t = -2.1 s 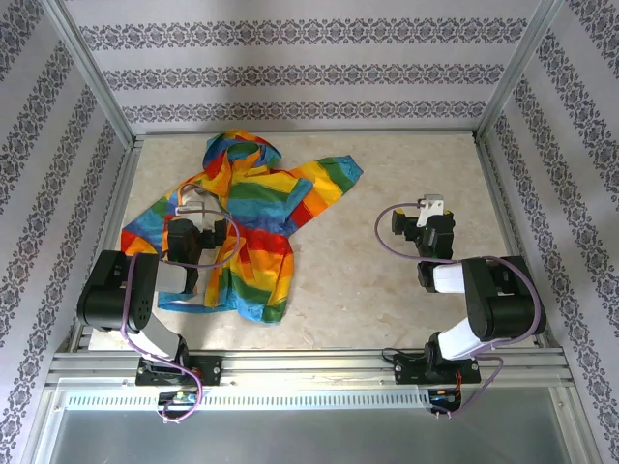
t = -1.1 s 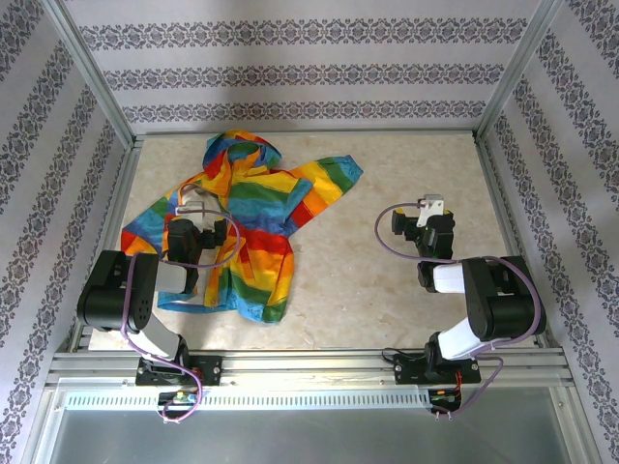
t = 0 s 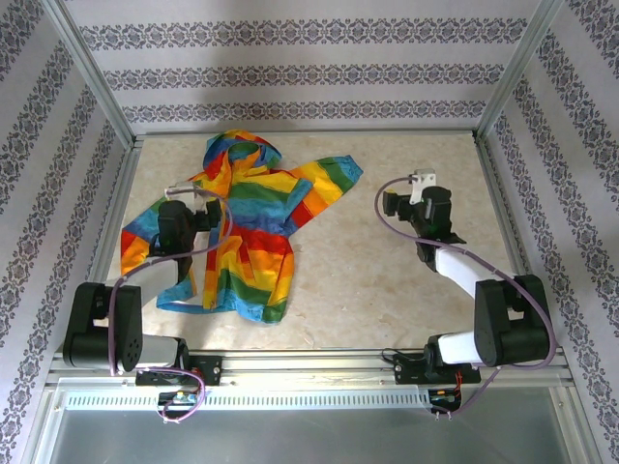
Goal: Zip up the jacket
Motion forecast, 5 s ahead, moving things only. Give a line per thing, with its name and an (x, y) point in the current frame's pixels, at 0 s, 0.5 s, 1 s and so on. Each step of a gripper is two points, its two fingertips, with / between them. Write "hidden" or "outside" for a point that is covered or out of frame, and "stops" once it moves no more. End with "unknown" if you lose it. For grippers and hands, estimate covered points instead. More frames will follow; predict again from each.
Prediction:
rainbow striped hooded jacket: (238, 228) (238, 228) (239, 224) (260, 218) (308, 218) (339, 222) (335, 221) (322, 215) (315, 215) stops
robot's left gripper: (180, 201)/(211, 200) (193, 221)/(211, 211) (200, 228)/(216, 217) (233, 213)/(247, 206) (294, 208)/(308, 204) (317, 215)/(333, 214) (271, 230)/(286, 228) (255, 260)/(269, 257) (249, 264)/(264, 261) (254, 275)/(268, 273) (257, 277)/(266, 275)
robot's right gripper: (391, 191)/(425, 190) (333, 198)/(355, 195) (281, 218)/(290, 216) (294, 220)/(296, 220) (333, 234)/(333, 234) (364, 241)/(365, 242) (360, 231)/(361, 231) (353, 213)/(355, 213) (338, 223)/(347, 222) (307, 245)/(314, 244) (283, 253)/(285, 253)

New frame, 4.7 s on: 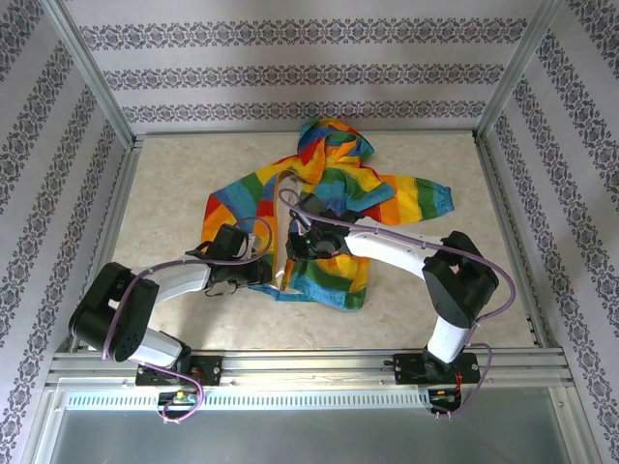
robot's left gripper: (265, 278)/(271, 277) (245, 277)/(259, 275) (246, 286)/(252, 284) (248, 286)/(253, 285) (245, 283)/(254, 280) (254, 288)/(265, 285) (257, 281)/(268, 278) (266, 281)/(266, 281) (267, 271)/(267, 271) (270, 268)/(270, 268) (274, 264)/(274, 264)
robot's right gripper: (292, 252)/(296, 252) (278, 261)/(279, 261) (268, 266)/(273, 266) (264, 268)/(277, 268) (269, 259)/(281, 259) (282, 265)/(290, 265) (282, 266)/(289, 266) (284, 271)/(291, 271) (291, 274)/(298, 274) (287, 252)/(297, 253) (272, 255)/(281, 257)

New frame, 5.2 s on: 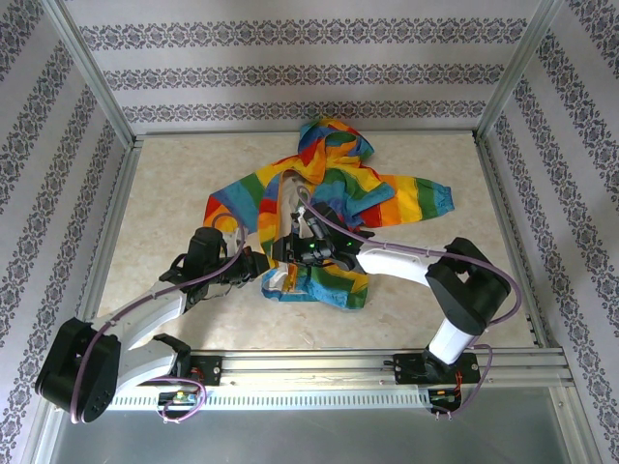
robot's right gripper: (271, 255)/(278, 257) (277, 254)/(277, 254) (287, 260)/(287, 260) (287, 261)/(287, 261) (284, 260)/(284, 260) (283, 261)/(283, 261) (283, 261)/(283, 261) (283, 261)/(283, 261) (287, 263)/(297, 265) (292, 284)/(303, 286) (296, 285)/(307, 286)

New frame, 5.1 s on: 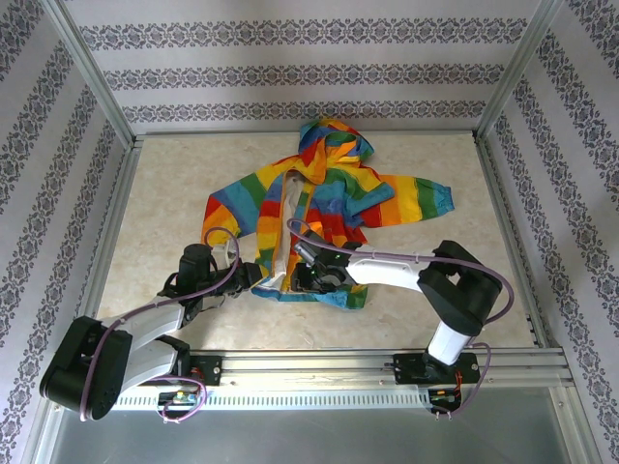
robot's left gripper: (267, 272)/(267, 272) (266, 274)/(266, 274) (264, 275)/(264, 275) (264, 268)/(264, 268) (269, 256)/(269, 256) (280, 249)/(280, 249) (284, 246)/(284, 246) stops
robot's right gripper: (296, 286)/(306, 287) (291, 285)/(298, 285) (290, 273)/(290, 273) (293, 268)/(294, 268) (305, 256)/(305, 256) (303, 252)/(303, 252) stops

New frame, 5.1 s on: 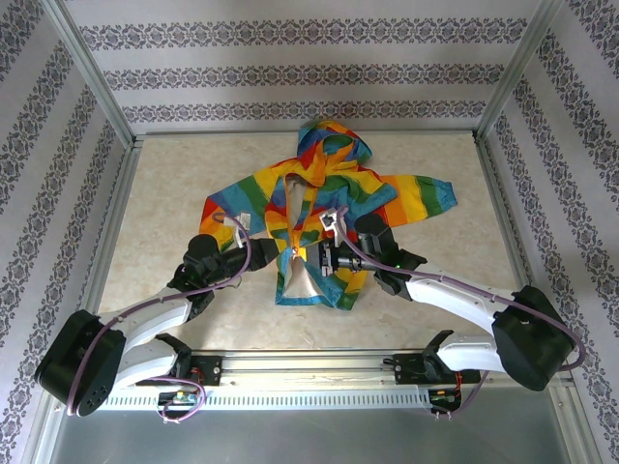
robot's left gripper: (285, 243)/(285, 243) (286, 244)/(286, 244) (282, 245)/(282, 245) (278, 242)/(278, 242) (276, 241)/(276, 241) (276, 243)/(276, 243) (276, 243)/(276, 243) (275, 243)/(275, 243) (275, 244)/(275, 244) (275, 247)/(275, 247) (274, 249)/(274, 249)

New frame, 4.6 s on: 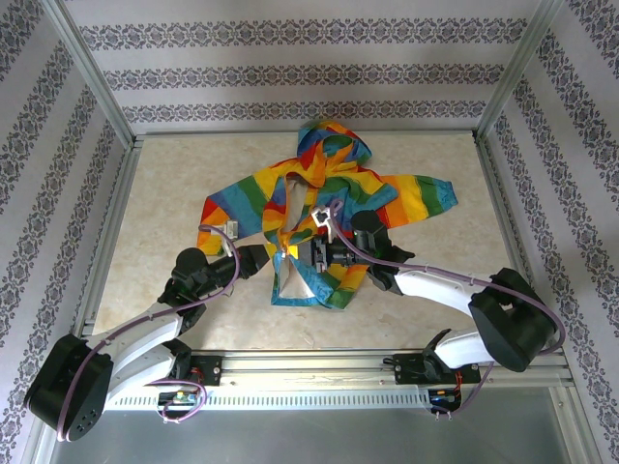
robot's left gripper: (275, 247)/(275, 247) (273, 249)/(273, 249) (273, 247)/(273, 247) (274, 250)/(274, 250) (277, 258)/(277, 258) (277, 263)/(277, 263) (261, 251)/(261, 251) (271, 256)/(271, 256) (267, 257)/(267, 257) (276, 258)/(276, 258) (269, 260)/(269, 260)

